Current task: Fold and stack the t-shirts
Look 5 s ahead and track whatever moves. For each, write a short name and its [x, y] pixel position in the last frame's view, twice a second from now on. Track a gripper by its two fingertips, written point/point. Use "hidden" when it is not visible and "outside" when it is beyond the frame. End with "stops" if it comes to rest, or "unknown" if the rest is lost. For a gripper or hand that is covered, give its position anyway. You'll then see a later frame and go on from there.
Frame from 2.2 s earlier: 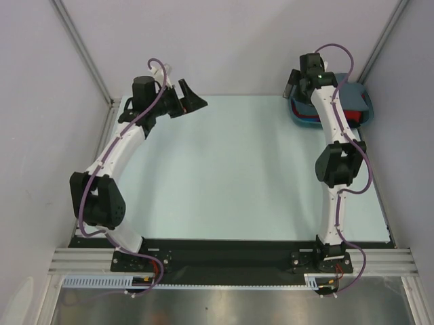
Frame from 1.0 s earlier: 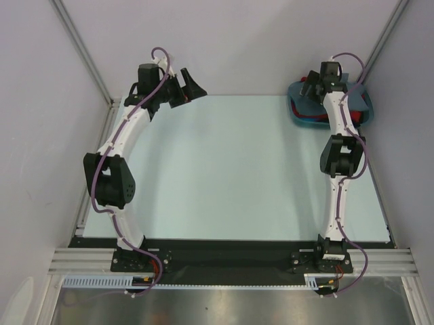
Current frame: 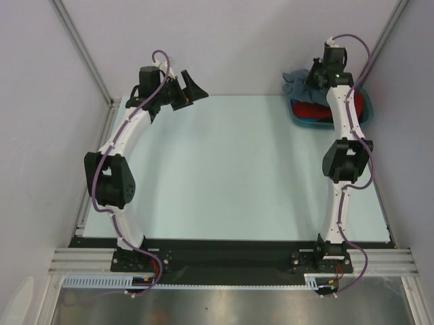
grey-blue t-shirt: [312, 88] [272, 103] [233, 119] [224, 136] [217, 147] [216, 143] [221, 134] [222, 129] [222, 130] [214, 131] [200, 131]
robot's left gripper: [193, 102]/[207, 95] [180, 111]/[197, 102] [157, 110]/[176, 99] [152, 113]/[171, 102] [154, 126]/[173, 115] [159, 126]/[177, 116] [182, 138]/[194, 130] [196, 134]/[207, 127] [198, 125]/[200, 125] [197, 110]/[197, 110] [191, 99]/[191, 99]
robot's right gripper: [306, 82]/[306, 82] [254, 79]/[254, 79] [227, 105]/[227, 105] [229, 113]/[229, 113] [218, 135]/[218, 135] [213, 124]/[213, 124] [223, 112]/[223, 112] [222, 109]/[222, 109] [222, 111]/[222, 111] [227, 114]/[227, 114] [241, 115]/[251, 115]

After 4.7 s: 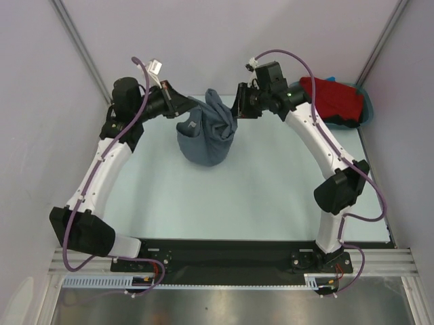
grey-blue t-shirt: [207, 131] [194, 132] [177, 139] [194, 155] [241, 159] [213, 153] [169, 151] [167, 158] [167, 158] [168, 160] [171, 158]
robot's left gripper: [196, 102]/[196, 102] [186, 97]/[186, 97] [165, 68]/[165, 68] [199, 73]/[199, 73] [247, 91]/[247, 91] [168, 57]/[168, 57] [149, 82]/[149, 82] [118, 106]/[118, 106] [128, 104]/[128, 104] [135, 108]/[135, 108] [137, 108]/[137, 108]
robot's right gripper: [231, 115]/[235, 116] [241, 119]/[253, 120] [220, 121]/[231, 122] [220, 122]/[231, 124] [230, 132]/[241, 134] [233, 130]/[243, 132] [228, 131]/[239, 133] [226, 146]/[236, 148] [227, 166]/[237, 169] [219, 179]/[230, 181] [225, 180]/[225, 180]

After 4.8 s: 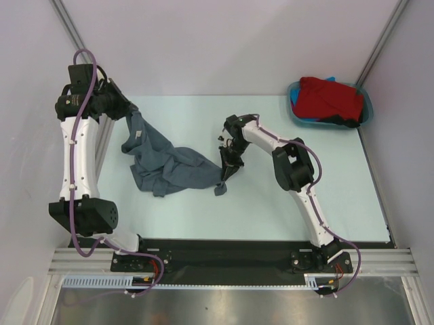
grey-blue t-shirt: [168, 160] [178, 154] [208, 125] [213, 110] [220, 115] [208, 138] [217, 169] [223, 178] [224, 179] [218, 178] [217, 179]
robot's left gripper: [136, 108]/[136, 108] [143, 99]/[143, 99] [154, 57]/[154, 57] [162, 52]/[162, 52] [165, 56]/[152, 40] [155, 82]/[159, 61] [157, 134]/[166, 111] [163, 153]/[171, 129] [168, 159]/[177, 137] [160, 141]/[184, 134] [139, 138]/[165, 132]
robot's right gripper: [224, 181]/[224, 181] [234, 154]/[234, 154] [283, 115]/[283, 115] [279, 93]/[279, 93] [273, 91]/[273, 91] [263, 119]/[263, 119] [253, 137]/[269, 138] [253, 132]/[271, 134] [250, 135]/[267, 136] stops

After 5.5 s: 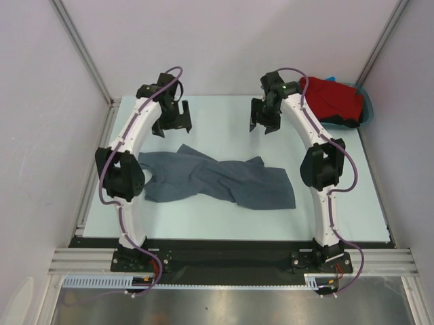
grey-blue t-shirt: [216, 179] [216, 179] [216, 179] [216, 179] [216, 179] [217, 176] [216, 161] [210, 132] [202, 105] [193, 95] [187, 114]
robot's left gripper: [165, 136]/[188, 132] [181, 145]/[201, 140] [179, 146]/[199, 142] [180, 150]/[197, 147] [183, 148]/[193, 146] [186, 148]/[186, 148] [199, 112]/[199, 112] [201, 69]/[201, 69] [197, 36]/[197, 36] [180, 10]/[179, 10] [174, 30]/[174, 30]
robot's right gripper: [251, 130]/[265, 133] [249, 131]/[262, 134] [248, 132]/[261, 134] [248, 132]/[262, 134] [249, 130]/[263, 133] [250, 131]/[264, 133] [250, 132]/[263, 134] [252, 138]/[264, 140] [250, 139]/[262, 141] [246, 146]/[258, 148] [247, 151]/[259, 152]

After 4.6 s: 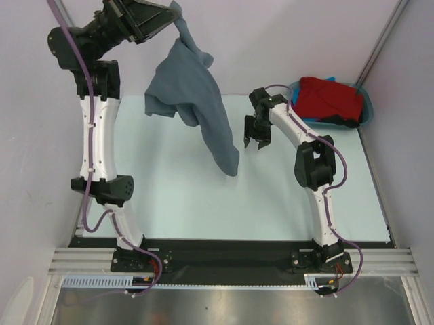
grey-blue t-shirt: [192, 94] [186, 116] [198, 100] [188, 126] [178, 152] [202, 153] [194, 154] [184, 156] [186, 157] [180, 158] [183, 158]
robot's left gripper: [178, 10]/[178, 10] [176, 30]/[176, 30] [200, 62]/[200, 62] [181, 86]/[181, 86] [166, 102]/[166, 102] [219, 97]/[219, 97] [195, 93]/[195, 93] [175, 93]/[175, 94] [171, 94]/[172, 94] [167, 99]/[168, 99] [165, 99]/[166, 99]
robot's right gripper: [247, 147]/[258, 148] [247, 151]/[259, 153] [246, 152]/[257, 153] [245, 152]/[256, 154] [242, 152]/[254, 154] [234, 154]/[246, 155] [241, 152]/[243, 153] [215, 133]/[226, 138] [197, 140]/[201, 145] [203, 134]/[203, 134] [205, 130]/[211, 134]

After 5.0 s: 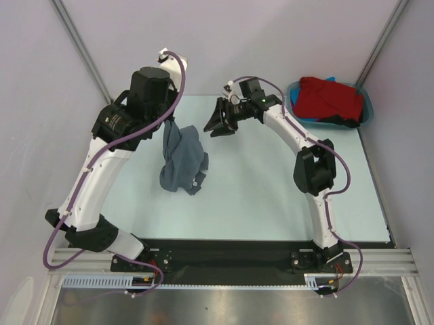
grey-blue t-shirt: [183, 158] [185, 157] [192, 155] [193, 157] [187, 166] [184, 170] stops
robot's left gripper: [165, 99]/[166, 99] [164, 97]/[165, 97] [163, 97]/[164, 98] [159, 101]/[161, 101] [151, 98]/[180, 107] [156, 102]/[185, 111] [156, 124]/[182, 127] [170, 150]/[194, 150] [182, 162]/[204, 160] [194, 162]/[196, 162] [197, 158]/[197, 158]
robot's right gripper: [204, 131]/[210, 136] [198, 142]/[203, 147] [203, 141]/[203, 141] [220, 116]/[227, 119] [220, 122]/[236, 130] [220, 142]/[235, 150] [212, 152]/[229, 154] [217, 149]/[234, 149] [219, 150]/[237, 150] stops

